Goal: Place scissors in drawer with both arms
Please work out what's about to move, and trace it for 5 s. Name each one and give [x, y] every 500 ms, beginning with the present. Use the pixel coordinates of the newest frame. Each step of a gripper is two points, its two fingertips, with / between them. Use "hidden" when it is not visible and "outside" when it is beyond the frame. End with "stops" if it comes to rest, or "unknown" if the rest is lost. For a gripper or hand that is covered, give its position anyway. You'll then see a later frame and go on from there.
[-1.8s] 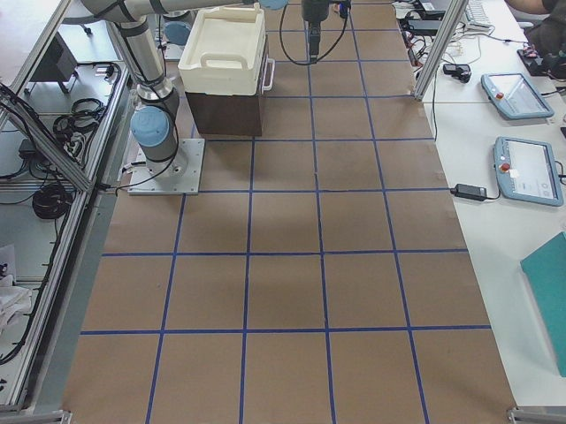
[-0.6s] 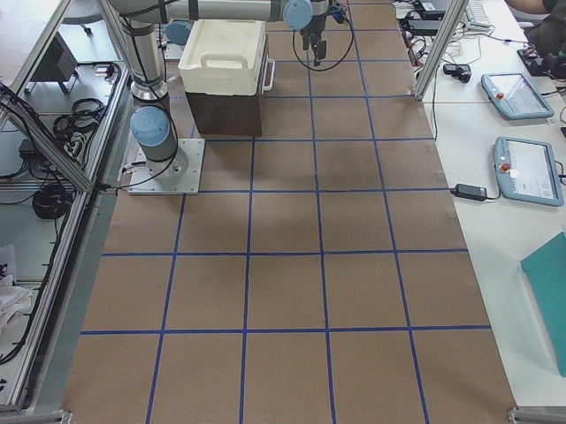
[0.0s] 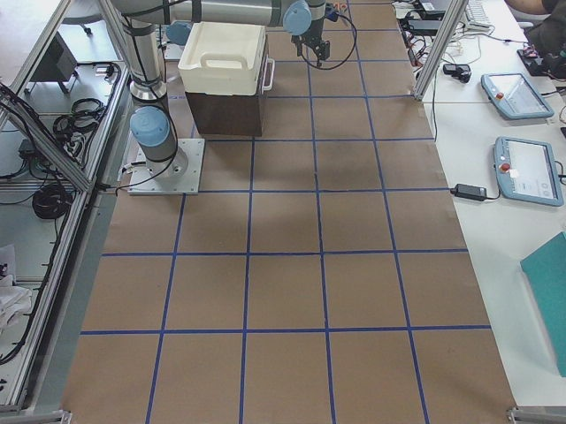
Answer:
robot's left gripper: outside outside outside outside outside [341, 0]/[326, 5] [348, 6]/[334, 10] [347, 12]/[332, 15] [345, 13]/[331, 15] [344, 15]/[332, 16] [341, 15]/[336, 16]
robot's right gripper: [300, 56]/[318, 67] [283, 59]/[303, 68] [277, 67]/[298, 73] [274, 69]/[296, 75] [272, 72]/[293, 78] [272, 73]/[293, 79] [271, 75]/[292, 80] [271, 76]/[292, 81] [275, 71]/[296, 76] [271, 68]/[292, 75] [267, 71]/[287, 79]

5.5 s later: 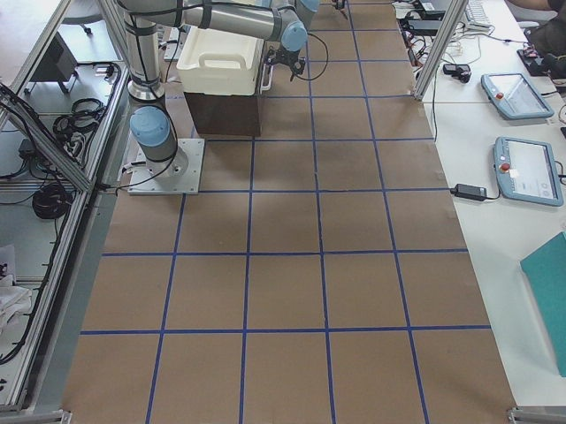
orange-handled scissors: [341, 8] [339, 6] [336, 4] [333, 2] [330, 1] [329, 0] [329, 0] hidden hidden hidden hidden
wooden drawer with white handle: [241, 79] [241, 79] [243, 79] [245, 79] [248, 79] [253, 79] [259, 79] [266, 79] [269, 79] [271, 79] [273, 79]
robot's left gripper: [341, 9]/[335, 10] [337, 5]/[332, 7] [338, 7]/[332, 8] [334, 5]/[328, 6] [330, 0]/[324, 1] outside outside outside outside outside outside
robot's right gripper: [269, 73]/[289, 80] [269, 76]/[289, 82] [270, 77]/[291, 83] [274, 77]/[295, 82] [278, 77]/[299, 82] [284, 78]/[305, 82] [289, 78]/[310, 82] [294, 77]/[315, 81] [296, 77]/[317, 80] [300, 75]/[321, 78] [302, 75]/[323, 78]

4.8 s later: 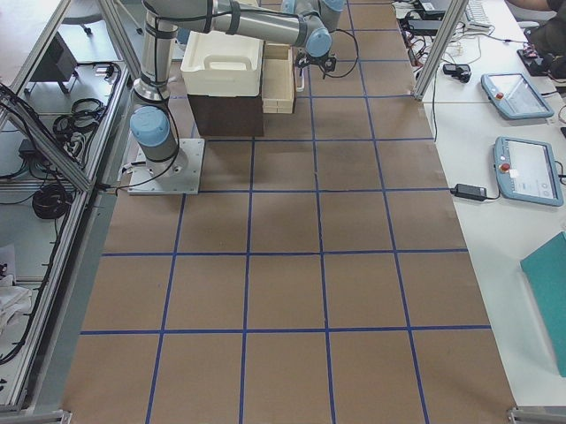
wooden drawer with white handle: [272, 79] [274, 79] [276, 79] [280, 79] [283, 79] stops
robot's left gripper: outside outside outside outside outside outside outside [292, 3]/[285, 1] [289, 16]/[281, 14] [286, 33]/[278, 31] [281, 44]/[274, 42]
robot's right gripper: [301, 75]/[322, 78] [303, 75]/[324, 78] [305, 74]/[327, 77] [310, 75]/[331, 76] [314, 73]/[335, 74] [315, 73]/[337, 74] [321, 64]/[343, 65] [316, 54]/[341, 59] [314, 53]/[339, 59] [315, 56]/[340, 64] [315, 57]/[340, 65]

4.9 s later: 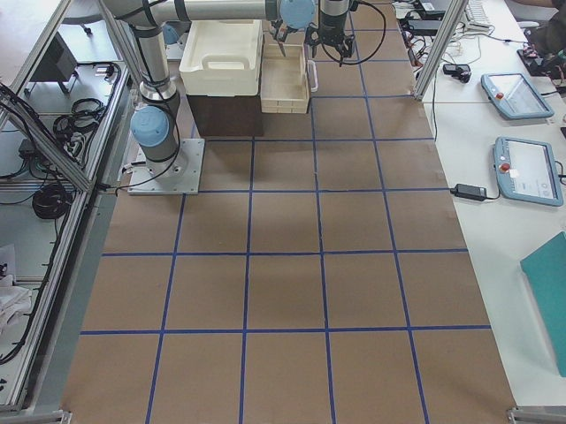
orange-handled scissors: [279, 41] [280, 54] [279, 65] [274, 72] [275, 76] stops
robot's left gripper: [282, 42]/[274, 40] [282, 54]/[275, 52] [281, 66]/[274, 64] [276, 70]/[269, 67] [276, 71]/[266, 68] [282, 70]/[262, 64] [288, 58]/[267, 53] [305, 32]/[284, 30] outside/[303, 0] outside outside
robot's right gripper: [315, 57]/[340, 65] [315, 57]/[339, 65] [315, 57]/[339, 65] [315, 57]/[339, 66] [315, 57]/[338, 68] [318, 56]/[336, 71] [321, 58]/[334, 74] [323, 57]/[332, 74] [323, 57]/[329, 74] stops

